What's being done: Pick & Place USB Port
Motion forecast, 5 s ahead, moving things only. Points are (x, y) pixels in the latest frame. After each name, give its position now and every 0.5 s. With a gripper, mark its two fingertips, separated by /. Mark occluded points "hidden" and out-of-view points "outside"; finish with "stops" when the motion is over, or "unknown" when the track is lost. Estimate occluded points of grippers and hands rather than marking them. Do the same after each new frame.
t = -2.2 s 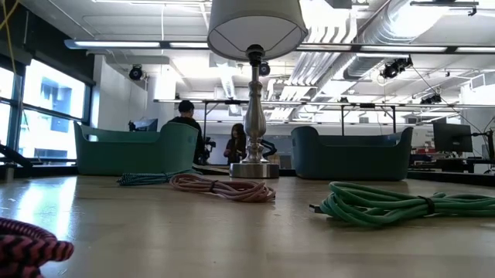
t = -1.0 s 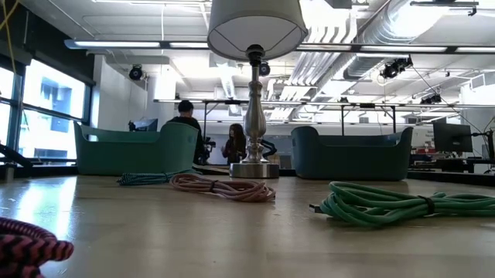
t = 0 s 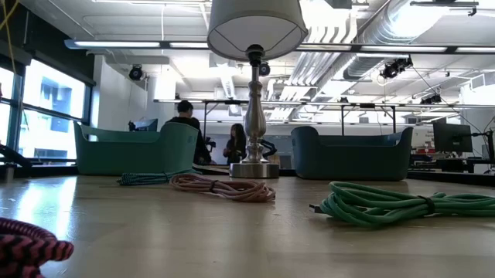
black coiled cable: hidden hidden hidden (114, 4) (120, 31) (129, 76) (136, 125) (148, 136) hidden hidden hidden
robot's left gripper: outside outside outside outside (138, 36)/(138, 36) (146, 69)/(145, 69) (148, 75)/(144, 75) (134, 65)/(128, 64) (135, 26)/(130, 13) (130, 23)/(128, 11) (145, 54)/(150, 53)

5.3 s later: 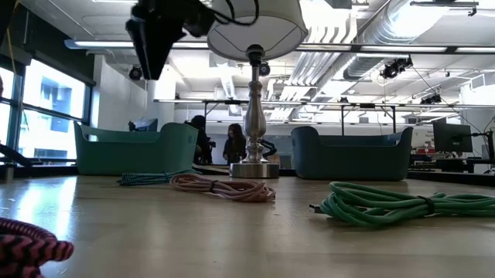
blue striped cable: (157, 178) (157, 178) (157, 178) (146, 179) (133, 179) (147, 106) hidden hidden hidden hidden hidden
robot's left gripper: (148, 79)/(153, 79) (152, 106)/(158, 106) (142, 158)/(147, 160) (145, 171)/(150, 174) (127, 191)/(128, 191) (136, 118)/(137, 117) outside outside outside outside outside

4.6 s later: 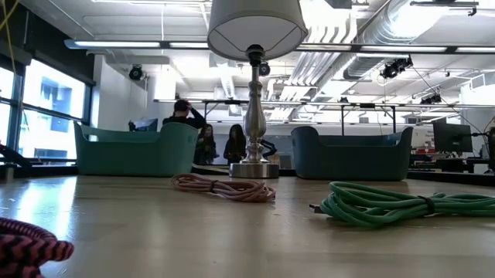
blue striped cable: hidden hidden hidden hidden hidden hidden (387, 7) (379, 29) (377, 50) (373, 57) (365, 65)
robot's right gripper: outside outside outside outside outside outside outside (372, 32)/(372, 32) (372, 51)/(372, 51) (367, 59)/(367, 59) (358, 67)/(357, 66)

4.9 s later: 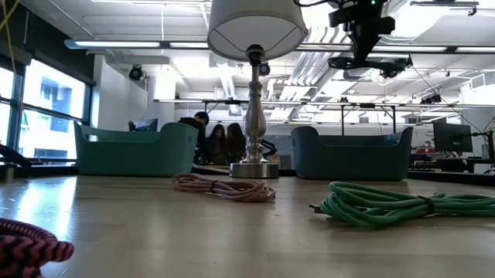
robot's right gripper: (359, 67)/(358, 67) (358, 67)/(357, 66) (373, 38)/(372, 42) outside outside/(380, 17) (460, 70)/(418, 84) (462, 92)/(413, 107) (458, 165)/(407, 170) (474, 168)/(417, 176) outside/(448, 221) (461, 223)/(458, 223)

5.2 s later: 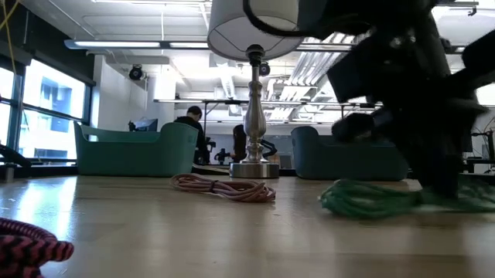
green coiled cable: (412, 198) (329, 5) hidden hidden hidden hidden hidden hidden (194, 3) (172, 37) (144, 80)
robot's left gripper: outside outside outside outside outside outside outside outside outside (149, 28)/(149, 28) (136, 80)/(136, 80)
robot's right gripper: (433, 193)/(432, 193) (325, 19)/(325, 19) outside outside outside outside outside outside outside outside outside

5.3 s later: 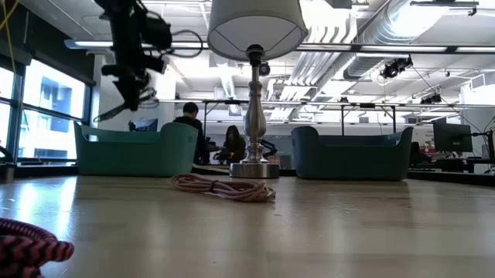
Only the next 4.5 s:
robot's left gripper: (134, 107)/(134, 107) (137, 126)/(137, 126) (139, 127)/(138, 127) (133, 127)/(130, 126) (104, 101)/(103, 95) (71, 62)/(67, 52) outside outside outside outside

